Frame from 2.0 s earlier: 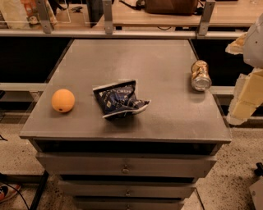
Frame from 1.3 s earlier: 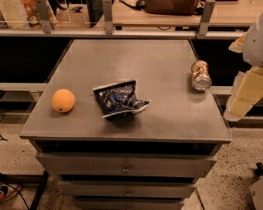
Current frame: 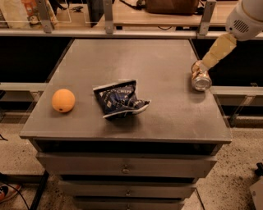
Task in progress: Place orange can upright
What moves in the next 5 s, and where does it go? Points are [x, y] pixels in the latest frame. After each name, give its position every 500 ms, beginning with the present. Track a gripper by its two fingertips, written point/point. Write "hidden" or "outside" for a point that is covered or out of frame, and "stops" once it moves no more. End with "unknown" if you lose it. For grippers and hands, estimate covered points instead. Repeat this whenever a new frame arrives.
robot gripper: [201, 69]/[239, 32] [196, 69]/[239, 36] [194, 68]/[240, 40] [193, 67]/[242, 46] [191, 66]/[245, 54] [189, 67]/[242, 59] [188, 67]/[241, 61] [185, 68]/[238, 62] [182, 70]/[235, 63] [179, 71]/[233, 65] [175, 74]/[228, 68]

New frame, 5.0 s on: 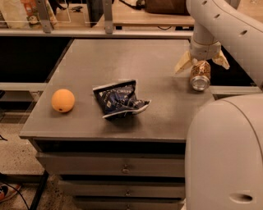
orange soda can: [200, 75] [200, 76] [198, 76] [201, 77] [204, 78] [208, 77] [217, 76] [221, 75] [219, 75] [215, 74] [217, 71]
robot gripper: [175, 74]/[228, 68] [180, 77]/[217, 73] [185, 77]/[210, 73] [187, 77]/[212, 74] [190, 78]/[214, 74] [195, 77]/[218, 73] [203, 74]/[226, 70] [207, 71]/[228, 68] [205, 71]/[226, 68] [202, 68]/[221, 65] [203, 63]/[220, 59]

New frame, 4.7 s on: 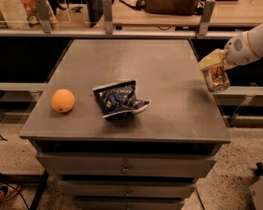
orange soda can: [214, 74] [218, 69] [226, 62] [233, 56] [223, 56] [207, 56] [195, 59] [187, 60] [189, 60] [191, 61] [193, 63]
robot gripper: [201, 67]/[220, 64] [204, 61]/[220, 57] [211, 53]/[226, 48] [218, 47]/[232, 42] [208, 47]/[221, 42] [194, 49]/[204, 43] [184, 52]/[192, 44] [177, 55]/[183, 45] [179, 56]/[185, 46] [182, 59]/[188, 47] [184, 64]/[190, 50]

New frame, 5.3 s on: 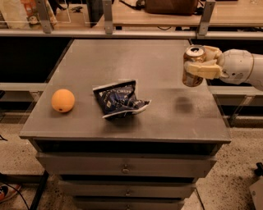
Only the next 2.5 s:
orange soda can: [194, 66] [193, 70] [191, 74] [188, 77] [187, 80] [187, 82]
robot gripper: [186, 67]/[192, 52] [185, 71]/[191, 57] [183, 75]/[189, 62] [180, 76]/[187, 63] [182, 84]/[188, 59] [185, 92]/[191, 55]

